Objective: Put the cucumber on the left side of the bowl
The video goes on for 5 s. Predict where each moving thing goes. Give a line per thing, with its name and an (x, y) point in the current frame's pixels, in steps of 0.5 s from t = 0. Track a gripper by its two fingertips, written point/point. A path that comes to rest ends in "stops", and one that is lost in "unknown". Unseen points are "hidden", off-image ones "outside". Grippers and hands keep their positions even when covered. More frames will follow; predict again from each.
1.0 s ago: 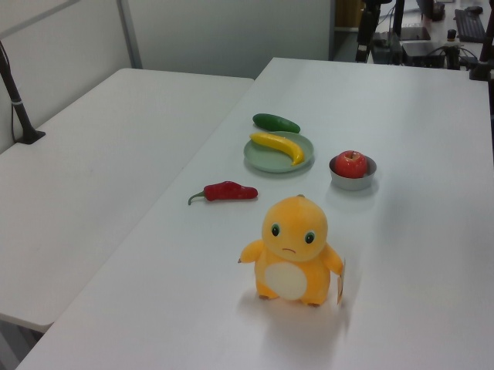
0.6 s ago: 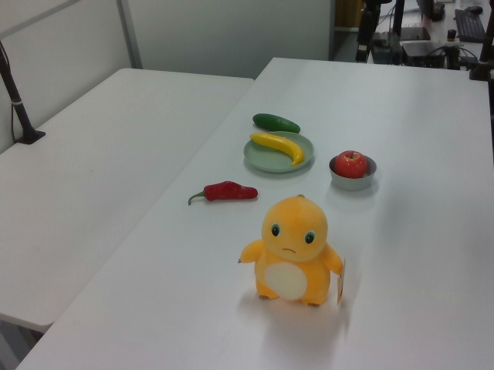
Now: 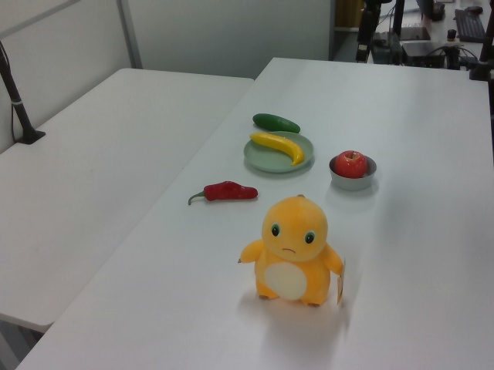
gripper: (366, 48)/(360, 60) (366, 48)/(360, 60) (356, 64)/(350, 76) (341, 77)/(335, 91) (333, 82)/(326, 95) (314, 84)/(302, 97) (309, 89)/(293, 100) (302, 99)/(285, 109) (293, 107)/(276, 117) (288, 116)/(274, 124) (282, 120)/(274, 125)

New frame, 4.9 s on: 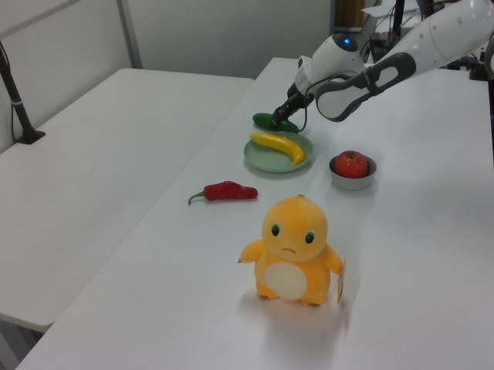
green cucumber: (276, 123) (277, 102) (302, 94) (337, 106) (356, 131) (351, 167) (344, 186) (345, 191) stops
gripper: (282, 120)/(274, 125) (282, 99)/(273, 104) (306, 87)/(297, 92) (344, 95)/(338, 101) (366, 127)/(364, 132) (348, 163)/(346, 170) (346, 180)/(343, 189) (348, 176)/(344, 187) (345, 164)/(338, 182) (346, 122)/(333, 137) (376, 65)/(359, 78)

